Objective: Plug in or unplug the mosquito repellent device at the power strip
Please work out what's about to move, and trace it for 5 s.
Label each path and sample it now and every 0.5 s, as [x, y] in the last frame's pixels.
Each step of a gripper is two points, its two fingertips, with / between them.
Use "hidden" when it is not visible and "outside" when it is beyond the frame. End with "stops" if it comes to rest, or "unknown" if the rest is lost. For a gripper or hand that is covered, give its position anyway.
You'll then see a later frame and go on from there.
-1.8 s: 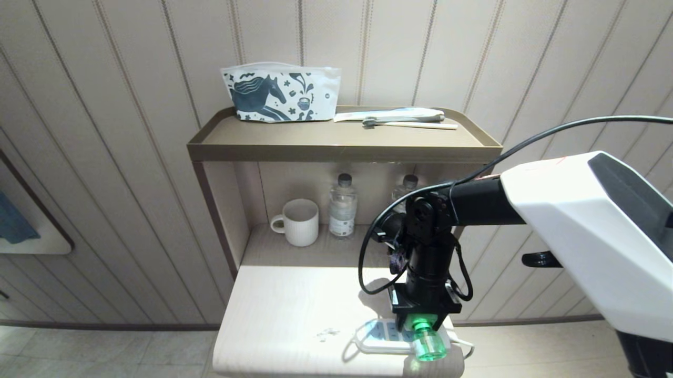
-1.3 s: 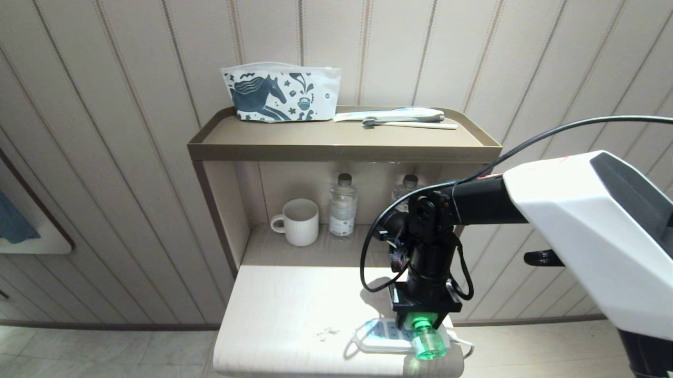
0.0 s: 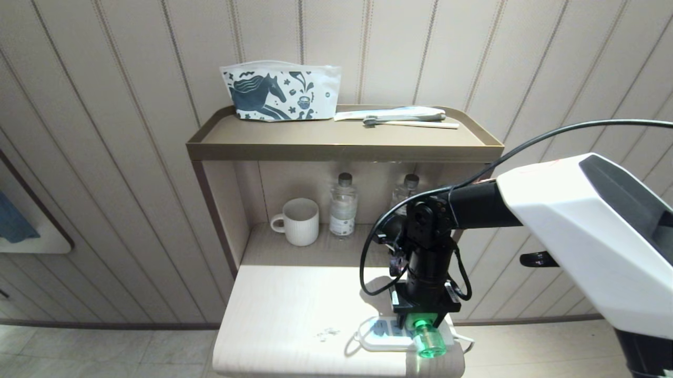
right gripper: [402, 324]/[441, 324] [399, 324]/[445, 324] [395, 315]/[447, 319] [391, 303]/[448, 312] [388, 289]/[449, 305] [406, 268]/[442, 277] [461, 235]/[492, 237] [584, 236]/[594, 240] outside outside outside

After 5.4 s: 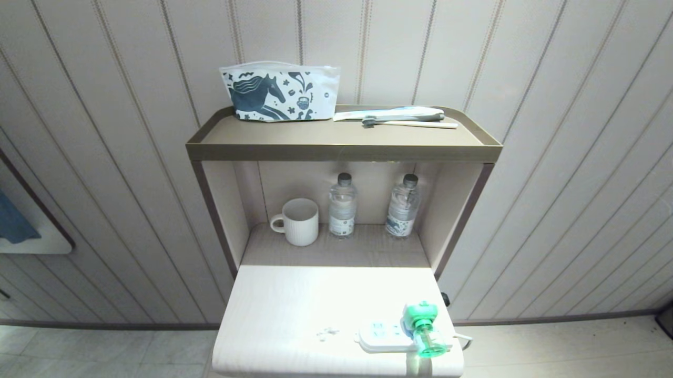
left gripper: outside outside outside outside outside outside outside outside outside [27, 297]/[27, 302] [140, 300]/[140, 305]
right gripper: outside outside outside outside outside outside [615, 191]/[616, 196] [530, 238]/[534, 244] [466, 283]/[471, 289] [448, 296]/[453, 303] [438, 299]/[443, 306]

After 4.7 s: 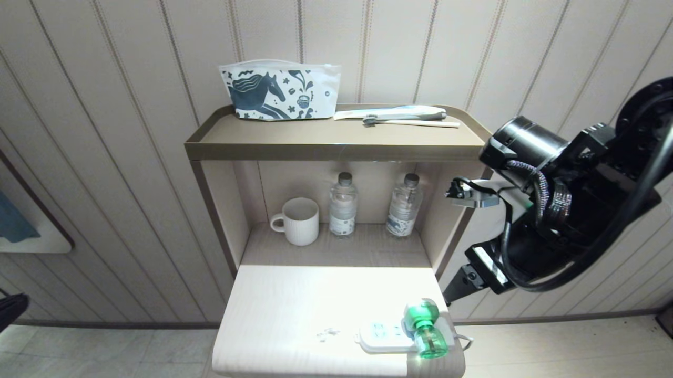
left gripper: [27, 297]/[27, 302] [230, 302]/[230, 308] [322, 303]/[322, 309] [347, 312]/[347, 316] [361, 321]/[362, 325] [375, 330]/[377, 334] [379, 336]/[381, 339] stops
right gripper: [442, 297]/[447, 305] [435, 301]/[440, 307] [427, 311]/[433, 316] [424, 314]/[431, 318] [421, 317]/[430, 320] [418, 319]/[429, 321] [412, 316]/[434, 321] [409, 314]/[438, 321] stops

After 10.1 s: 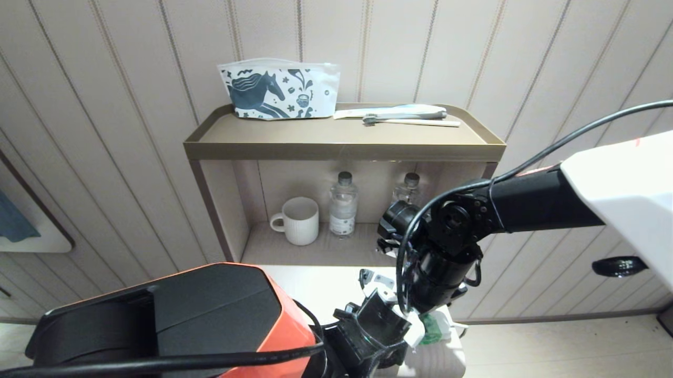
green mosquito repellent device: [425, 318] [422, 320] [419, 320] [415, 316] [414, 315] [413, 314] [413, 314] [412, 313] stops
white power strip: [406, 331] [404, 331] [401, 330] [397, 326] [396, 325] [394, 324] [394, 323] [394, 322] [392, 320] stops
left gripper: [380, 332]/[382, 335] [373, 330]/[375, 333] [366, 326]/[368, 329] [366, 322]/[368, 325] [363, 322]/[366, 325] [361, 322]/[363, 325] [363, 326]/[365, 329] stops
right gripper: [403, 312]/[437, 307] [400, 313]/[435, 308] [397, 312]/[432, 308] [394, 307]/[429, 304] [394, 306]/[428, 304] [393, 305]/[428, 303] [393, 304]/[428, 303] [392, 304]/[427, 302] stops

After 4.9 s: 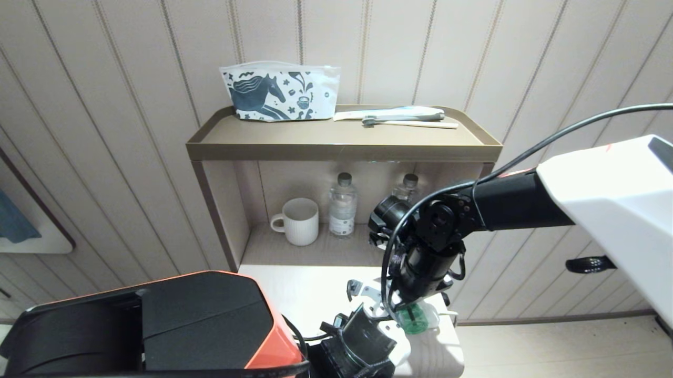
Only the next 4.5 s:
green mosquito repellent device: [410, 309] [410, 309] [412, 309] [413, 308] [413, 306] [414, 304] [416, 301] [419, 300] [423, 300] [427, 301]
left gripper: [367, 329]/[369, 332] [367, 329]/[369, 332] [367, 329]/[369, 332] [367, 328]/[369, 331] [368, 327]/[370, 331] [368, 327]/[370, 330] [368, 325]/[370, 328] [341, 308]/[343, 311] [297, 280]/[299, 285] [252, 253]/[255, 258]
right gripper: [390, 299]/[425, 298] [390, 299]/[425, 298] [392, 299]/[427, 299] [394, 297]/[429, 298] [395, 295]/[430, 297] [396, 292]/[431, 295] [399, 289]/[433, 294] [402, 288]/[435, 294] [406, 289]/[439, 295] [411, 290]/[443, 297]

